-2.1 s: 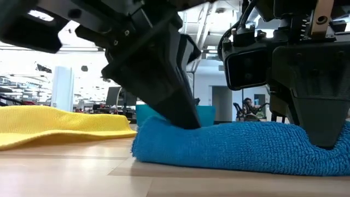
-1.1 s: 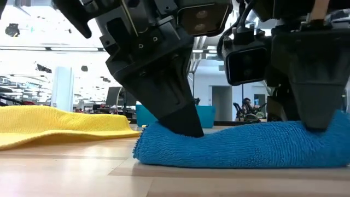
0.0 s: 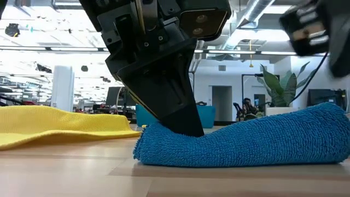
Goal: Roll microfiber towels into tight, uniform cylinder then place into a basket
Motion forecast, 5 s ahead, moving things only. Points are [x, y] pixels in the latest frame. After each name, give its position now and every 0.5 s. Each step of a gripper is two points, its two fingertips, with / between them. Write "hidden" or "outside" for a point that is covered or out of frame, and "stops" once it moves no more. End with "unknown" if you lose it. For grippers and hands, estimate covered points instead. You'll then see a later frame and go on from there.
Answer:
blue microfiber towel: [243, 141] [240, 142] [232, 143] [229, 140] [225, 137] [222, 135] [225, 137] [237, 140] [246, 143] [242, 142] [241, 142]
left gripper: [196, 138]/[199, 135] [196, 137]/[199, 134] [200, 133]/[201, 130] [187, 130]/[191, 124] [174, 127]/[180, 117] [164, 129]/[170, 114] [164, 145]/[168, 124] [172, 146]/[174, 128] [177, 146]/[175, 130] [168, 142]/[164, 130] [169, 142]/[166, 130]
right gripper: [339, 76]/[335, 70] [317, 125]/[298, 121] [295, 138]/[283, 133] [286, 137]/[280, 132] [277, 136]/[276, 132] [270, 135]/[273, 131] [275, 135]/[277, 132] [304, 135]/[293, 134] [330, 131]/[311, 130] [338, 111]/[330, 107] [329, 118]/[317, 111]

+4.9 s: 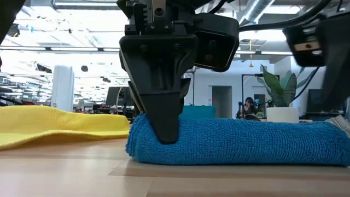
blue microfiber towel: [242, 142] [237, 141] [237, 141] [238, 142] [238, 142] [240, 141] [241, 141] [240, 143] [239, 147] [238, 148] [236, 147]
left gripper: [168, 142]/[165, 130] [172, 140]/[168, 129] [167, 139]/[165, 128] [160, 138]/[160, 126] [153, 137]/[155, 125] [147, 92]/[160, 86] [152, 103]/[172, 91] [164, 140]/[172, 120] [164, 156]/[165, 135] [162, 153]/[159, 136] [158, 151]/[156, 135]
right gripper: [330, 109]/[323, 107] [322, 154]/[294, 128] [317, 158]/[291, 133] [313, 153]/[294, 133] [308, 148]/[297, 134] [316, 149]/[304, 134] [315, 148]/[304, 134] [317, 148]/[305, 134] [331, 147]/[313, 136] [346, 138]/[324, 130] [349, 125]/[327, 121]

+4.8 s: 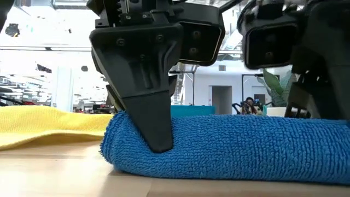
blue microfiber towel: [238, 148] [232, 145] [230, 144] [229, 145] [220, 146] [214, 145] [209, 144] [207, 140] [207, 138] [211, 140] [211, 143]
left gripper: [161, 150]/[159, 135] [153, 152]/[152, 135] [149, 152]/[150, 135] [149, 152]/[150, 135] [151, 152]/[151, 135] [146, 149]/[149, 132] [139, 145]/[146, 128] [146, 96]/[156, 72] [157, 101]/[166, 88] [159, 121]/[165, 118] [158, 135]/[158, 129]
right gripper: [349, 125]/[327, 121] outside outside [330, 111]/[317, 107] [294, 132]/[287, 127] [281, 139]/[276, 133] [276, 141]/[272, 135] [274, 141]/[270, 135] [273, 141]/[269, 135] [272, 141]/[268, 135] [268, 141]/[266, 135]

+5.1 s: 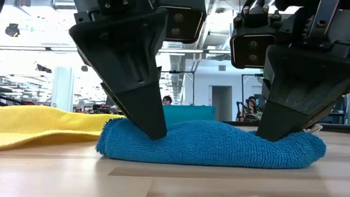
blue microfiber towel: [211, 144] [197, 142] [189, 141] [189, 142] [184, 142] [178, 140] [180, 137] [180, 136] [182, 136] [184, 136] [188, 135]
left gripper: [157, 138]/[156, 132] [153, 137]/[149, 133] [151, 137]/[145, 134] [151, 137]/[145, 134] [149, 138]/[145, 133] [134, 131]/[139, 125] [113, 117]/[130, 112] [122, 125]/[138, 111] [127, 135]/[142, 115] [128, 147]/[139, 125] [134, 150]/[140, 129]
right gripper: [267, 141]/[266, 135] [277, 118]/[273, 114] [306, 76]/[300, 72] [303, 118]/[277, 96] [276, 155]/[246, 125] [249, 147]/[240, 126] [248, 146]/[242, 126] [248, 145]/[242, 126] [248, 145]/[242, 126] stops

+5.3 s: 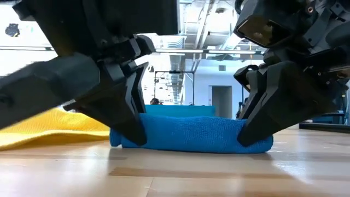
blue microfiber towel: [191, 134] [196, 122] [182, 97] [179, 92] [175, 86] [174, 93] [172, 102] [172, 108] hidden hidden hidden
left gripper: [141, 144]/[144, 125] [155, 121]/[155, 107] [151, 88]/[153, 77] [153, 87]/[155, 79] [154, 86]/[157, 81] [154, 92]/[157, 88] [154, 101]/[156, 97] [153, 107]/[156, 103] [153, 109]/[156, 105] [158, 100]/[160, 98] [155, 80]/[157, 78]
right gripper: [243, 144]/[240, 125] [241, 130]/[239, 115] [213, 111]/[215, 101] [204, 101]/[206, 94] [195, 91]/[197, 86] [192, 95]/[194, 90] [190, 102]/[192, 98] [191, 107]/[192, 103] [195, 109]/[196, 106] [197, 109]/[198, 106] [198, 109]/[198, 106]

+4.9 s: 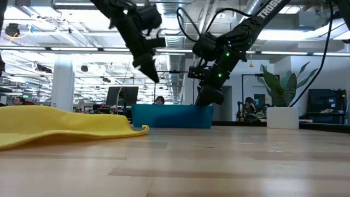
yellow microfiber towel: [57, 127] [57, 127] [57, 127] [57, 127] [57, 127] [58, 127] [66, 130] [82, 135] [91, 138] stops
left gripper: [156, 83]/[158, 81] [152, 70]/[154, 68] [146, 77]/[148, 75] [139, 84]/[142, 82] [129, 96]/[133, 93] [122, 118]/[126, 115] [133, 135]/[138, 133] [150, 142]/[155, 139] [149, 128]/[153, 125] [90, 89]/[97, 86] [30, 67]/[39, 64]
right gripper: [197, 109]/[198, 106] [202, 109]/[199, 106] [204, 98]/[202, 95] [207, 86]/[205, 83] [207, 77]/[205, 75] [205, 76]/[203, 74] [205, 76]/[203, 74] [206, 76]/[204, 73] [208, 69]/[206, 67] [211, 48]/[208, 45] [211, 29]/[208, 25]

